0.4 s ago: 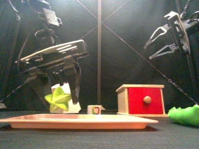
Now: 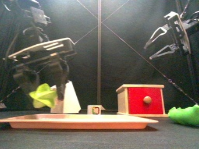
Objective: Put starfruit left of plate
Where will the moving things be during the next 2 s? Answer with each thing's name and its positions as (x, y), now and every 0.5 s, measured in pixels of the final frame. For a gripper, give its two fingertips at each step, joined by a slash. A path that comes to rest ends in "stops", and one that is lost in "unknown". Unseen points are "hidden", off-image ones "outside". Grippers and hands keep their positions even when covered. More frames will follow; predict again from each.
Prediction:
green starfruit: (44, 96) (1, 101) (1, 103) (3, 108) (4, 109)
left gripper: (35, 105)/(60, 100) (0, 109)/(9, 107) (0, 110)/(11, 108) (0, 110)/(14, 108) (0, 101)/(21, 99)

